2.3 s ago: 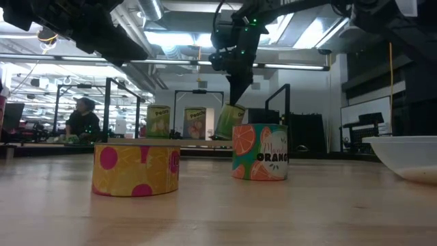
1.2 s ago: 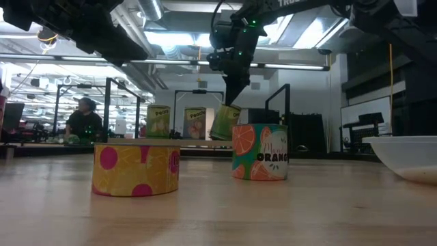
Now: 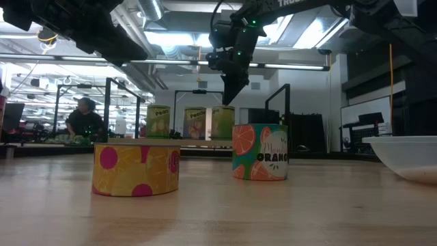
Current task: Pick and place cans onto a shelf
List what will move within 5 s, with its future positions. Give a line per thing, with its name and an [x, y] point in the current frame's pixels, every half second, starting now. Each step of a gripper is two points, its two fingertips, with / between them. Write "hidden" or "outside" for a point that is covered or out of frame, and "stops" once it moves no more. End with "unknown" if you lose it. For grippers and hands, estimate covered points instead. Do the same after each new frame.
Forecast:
robot's right gripper: [225, 104]/[226, 104] [224, 86]/[225, 86] [234, 90]/[237, 91] [231, 101]/[236, 104] [230, 110]/[235, 112] [229, 110]/[229, 111] [226, 110]/[226, 110] [227, 110]/[227, 110] [227, 110]/[227, 110] [225, 109]/[227, 110] [231, 78]/[233, 81]

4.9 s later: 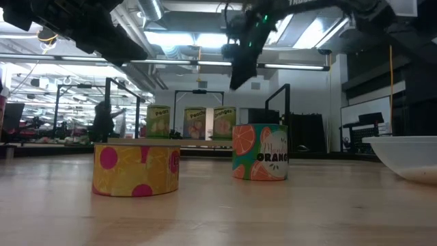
teal mandarin oranges can: [260, 152] [260, 152] [260, 152] [260, 152] [260, 152] [260, 152] [255, 151] [244, 145] [234, 135] [223, 126] [223, 126]
robot's right gripper: [230, 88]/[232, 90] [233, 42]/[232, 48] [272, 64]/[266, 70] [301, 103]/[289, 107] [292, 113]/[276, 116] [297, 141]/[281, 143] [279, 150]/[277, 149] [242, 101]/[241, 102] [217, 89]/[217, 89] [223, 116]/[223, 116] [225, 118]/[225, 118]

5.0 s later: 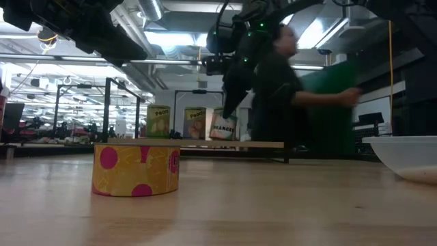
pink mixed fruit can: [1, 118] [1, 118] [1, 118] [1, 118] [1, 118] [1, 118] [1, 118] [1, 118] [1, 118] [13, 114] [75, 98]
robot's left gripper: [146, 55]/[142, 52] [146, 55]/[142, 52] [146, 55]/[142, 52] [151, 29]/[148, 22] outside outside outside outside outside outside [14, 80]/[13, 80]
robot's right gripper: [225, 118]/[225, 118] [226, 118]/[226, 118] [225, 118]/[225, 118] [226, 79]/[225, 80] [231, 71]/[229, 73] [224, 64]/[222, 66] [225, 65]/[223, 66] [225, 64]/[222, 66] [226, 65]/[224, 67] [269, 77]/[266, 79] [293, 69]/[289, 72]

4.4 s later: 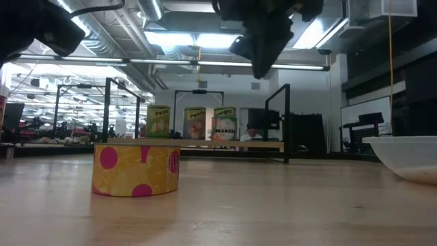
pink mixed fruit can: [1, 118] [62, 101] [124, 84] [160, 83] [153, 100] [152, 119] stops
robot's left gripper: outside outside [127, 40]/[127, 40] [156, 67]/[156, 67] [151, 85]/[151, 85] [152, 106]/[152, 106] [153, 106]/[152, 106] [154, 106]/[152, 106] [152, 103]/[150, 104] [175, 66]/[174, 65] [194, 12]/[199, 2]
robot's right gripper: [261, 77]/[258, 79] [298, 71]/[294, 74] [278, 69]/[274, 71] [274, 75]/[271, 77] stops

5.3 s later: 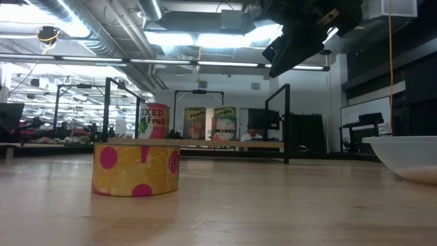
short yellow pineapple can: [136, 169] [136, 169] [136, 169] [136, 169] [127, 169] [135, 167] [171, 120] [195, 94] [196, 107] [194, 126] [193, 129]
robot's left gripper: outside [169, 70]/[184, 62] [174, 114]/[192, 108] [168, 147]/[186, 144] [153, 165]/[170, 163] [155, 163]/[156, 163] [168, 102]/[168, 102] [195, 83]/[195, 83] [192, 98]/[192, 98] [191, 120]/[191, 120] [188, 123]/[187, 122]
robot's right gripper: [275, 75]/[271, 77] [273, 74]/[270, 76] [270, 72]/[268, 74] [271, 72]/[268, 74] [271, 72]/[268, 74] [271, 72]/[268, 74] [289, 38]/[286, 41] [301, 12]/[298, 16] [299, 15]/[296, 19] stops

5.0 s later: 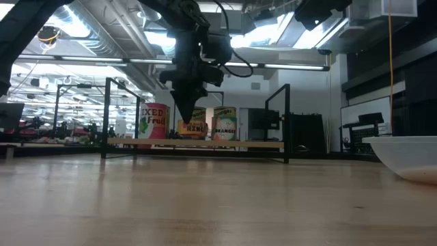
robot's left gripper: [188, 123]/[187, 122] [188, 123]/[187, 122] [191, 118]/[189, 117] [193, 71]/[191, 69] [208, 52]/[206, 49] [212, 66]/[209, 63] stops
robot's right gripper: [299, 16]/[296, 19] [300, 16]/[296, 20] [300, 17]/[297, 20] [324, 20]/[322, 25] outside outside outside outside outside outside outside

